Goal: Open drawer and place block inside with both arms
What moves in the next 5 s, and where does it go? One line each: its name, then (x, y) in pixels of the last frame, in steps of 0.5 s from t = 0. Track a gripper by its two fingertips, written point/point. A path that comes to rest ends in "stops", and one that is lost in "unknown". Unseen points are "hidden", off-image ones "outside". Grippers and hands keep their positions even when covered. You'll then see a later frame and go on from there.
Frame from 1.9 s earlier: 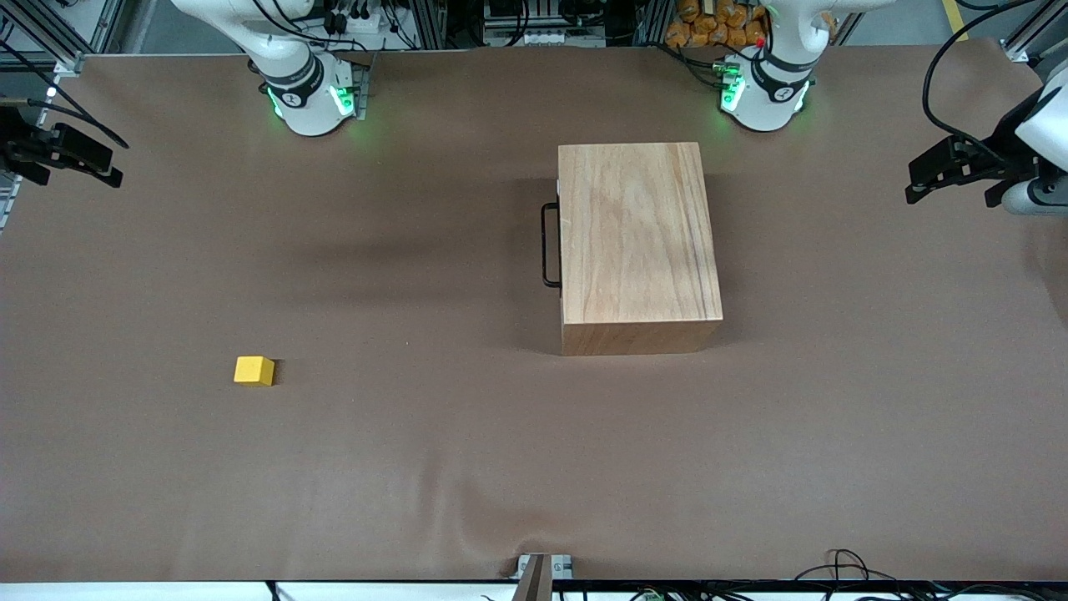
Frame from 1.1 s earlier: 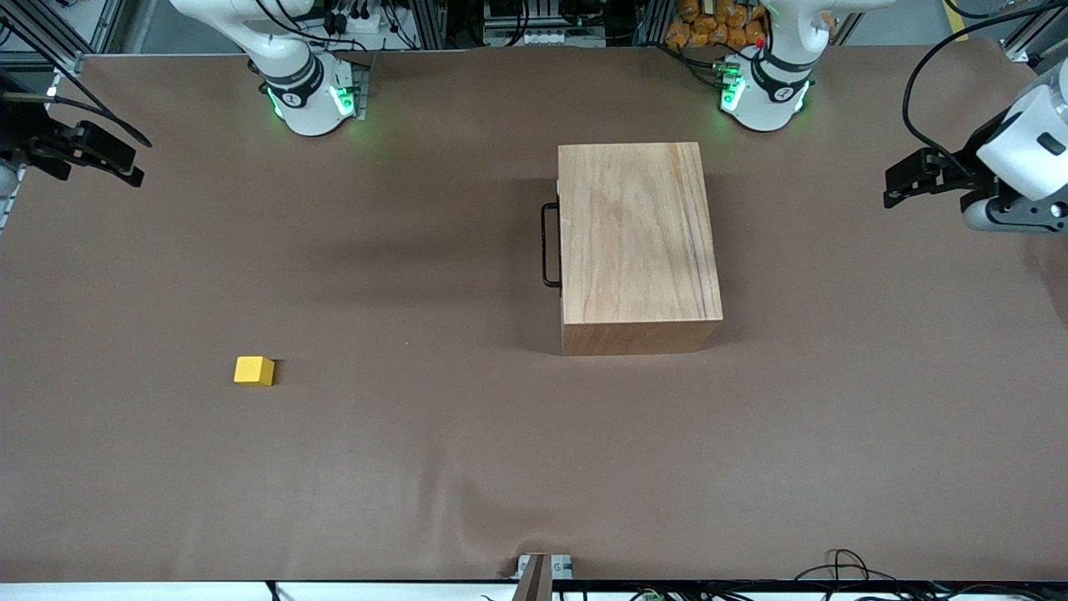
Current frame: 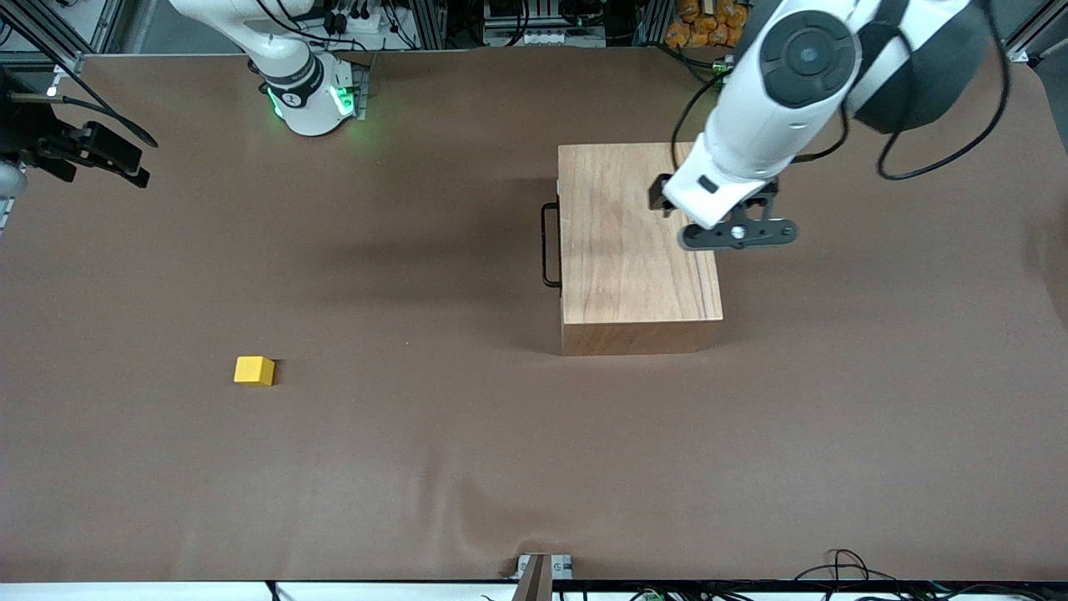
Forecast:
wooden drawer with black handle: (629, 247) (629, 247) (629, 247) (629, 247) (629, 247) (629, 247) (629, 247) (629, 247) (624, 247) (612, 247) (597, 247)
robot's left gripper: (667, 211)/(729, 208) (567, 214)/(625, 208) (515, 210)/(569, 203) (492, 224)/(542, 216) (491, 235)/(539, 230) (497, 241)/(542, 237) (500, 243)/(544, 240) (502, 243)/(546, 240) (495, 244)/(538, 242) (481, 243)/(525, 241) (466, 240)/(511, 241)

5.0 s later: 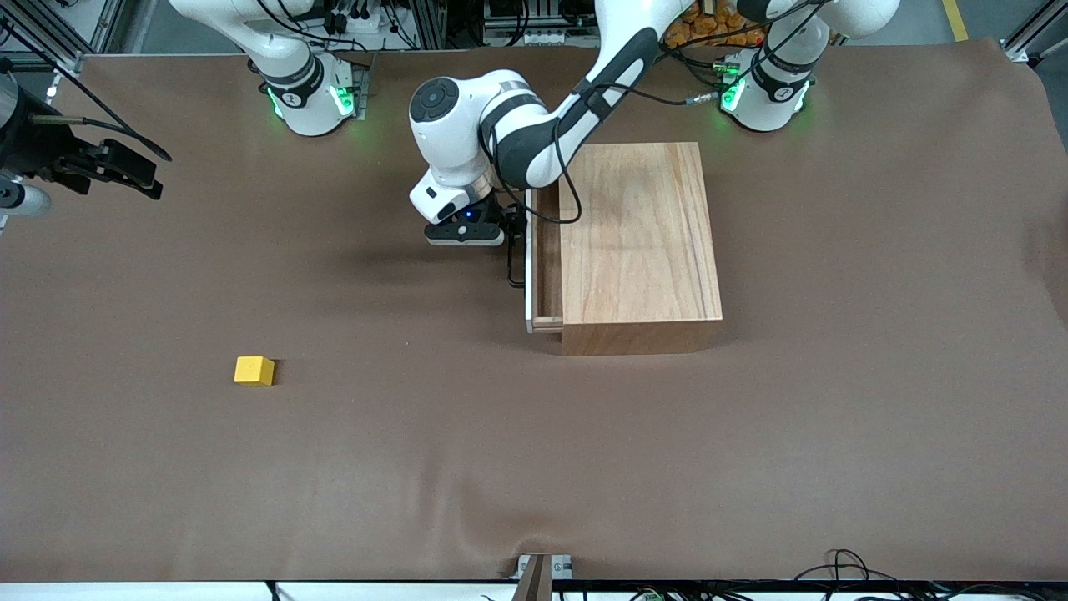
wooden drawer with black handle: (597, 247) (586, 247) (576, 247) (565, 247) (554, 247) stops
robot's left gripper: (466, 241)/(511, 241) (456, 238)/(501, 240) (442, 231)/(487, 236) (427, 226)/(472, 233) (411, 218)/(458, 226) (407, 210)/(459, 217) (455, 227)/(513, 228) (528, 258)/(590, 257) (592, 276)/(656, 274) (683, 285)/(750, 286) (792, 272)/(862, 269)
robot's right gripper: (91, 188)/(157, 193) (105, 201)/(170, 205) (115, 213)/(178, 218) (134, 246)/(194, 251) (172, 288)/(226, 293) (197, 307)/(247, 311) (216, 328)/(264, 332) (224, 346)/(271, 347) (228, 362)/(272, 364) (234, 369)/(274, 371) (226, 377)/(251, 379)

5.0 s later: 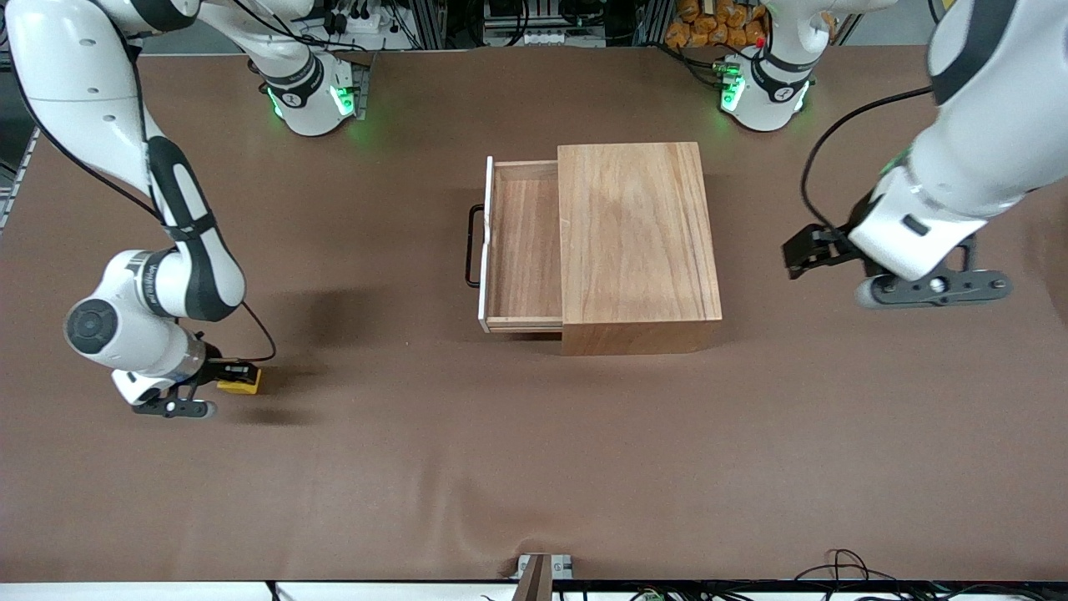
yellow block: (240, 379) (186, 361) (302, 324) (422, 285) (494, 261) (507, 259) (519, 257) stops
robot's left gripper: (791, 272)/(861, 269) (863, 201)/(940, 197) (919, 150)/(1001, 145) (990, 162)/outside (960, 187)/(1033, 187) (947, 192)/(1020, 189) stops
robot's right gripper: (226, 377)/(252, 379) (170, 365)/(201, 362) (262, 331)/(296, 322) (410, 294)/(440, 286) (500, 251)/(529, 243) (505, 256)/(536, 249) (491, 259)/(540, 251) (418, 259)/(473, 255) (281, 268)/(341, 262) (124, 237)/(186, 233) (83, 212)/(148, 211)

